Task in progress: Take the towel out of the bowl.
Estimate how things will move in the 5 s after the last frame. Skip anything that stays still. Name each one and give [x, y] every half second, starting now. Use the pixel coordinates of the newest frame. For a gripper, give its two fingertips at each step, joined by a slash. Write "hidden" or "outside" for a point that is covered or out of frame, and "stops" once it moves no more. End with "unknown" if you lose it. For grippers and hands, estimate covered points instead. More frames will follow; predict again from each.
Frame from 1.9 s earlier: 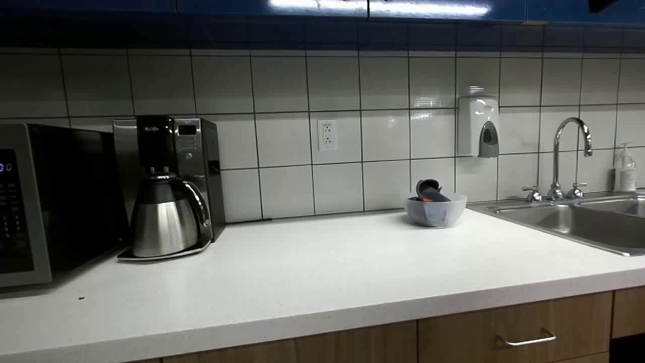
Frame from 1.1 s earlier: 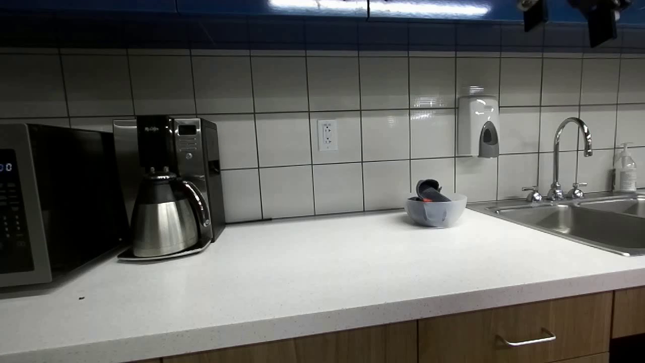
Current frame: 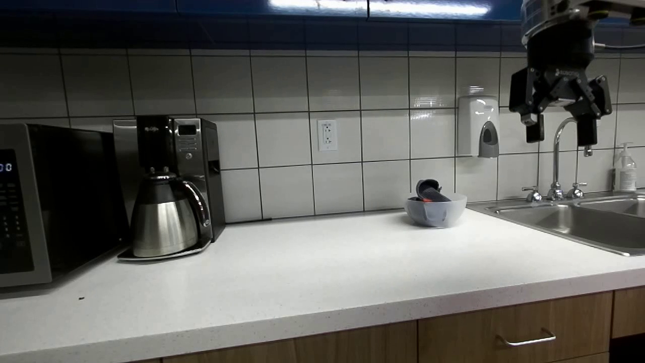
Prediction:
gripper: [583, 145]/[539, 142] [577, 172]/[536, 173] [560, 175]/[523, 178] [529, 177]/[496, 179] [508, 175]/[477, 178] [488, 176]/[459, 177] [476, 182]/[449, 183] [466, 188]/[440, 188] [466, 188]/[440, 188] [461, 187]/[435, 189] [457, 191]/[432, 193]

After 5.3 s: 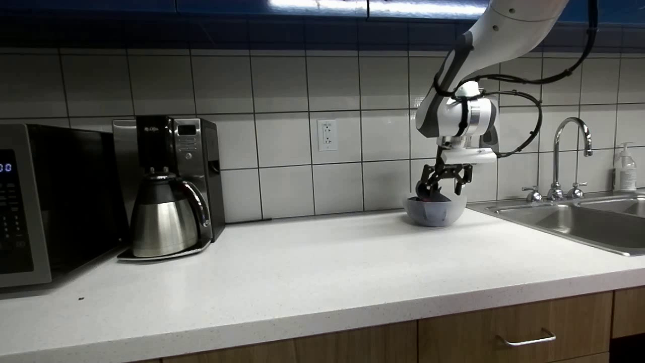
dark gray towel: [431, 204] [431, 204] [432, 205] [432, 205] [430, 203] [431, 200] [437, 196] [442, 190] [447, 183] [455, 189] [446, 198]
gripper: [456, 194]/[431, 196] [453, 197]/[431, 199] [443, 202]/[435, 203] [439, 201]/[438, 201] [432, 195]/[432, 195] [427, 187]/[426, 187] [439, 179]/[438, 179] [454, 170]/[453, 170] [462, 159]/[461, 160] [458, 151]/[457, 151] [439, 160]/[438, 160]

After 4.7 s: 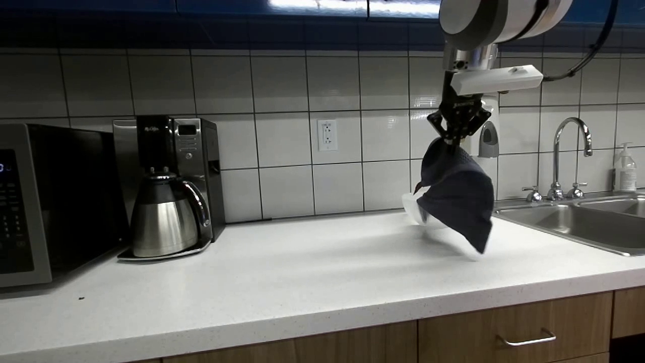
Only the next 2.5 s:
dark gray towel: [458, 193] [440, 201] [438, 221] [438, 236] [439, 242] [439, 244]
gripper: [452, 153]/[451, 153] [435, 167]/[434, 167] [429, 192]/[428, 192] [430, 213]/[429, 213] [439, 226]/[435, 226] [441, 225]/[417, 227]

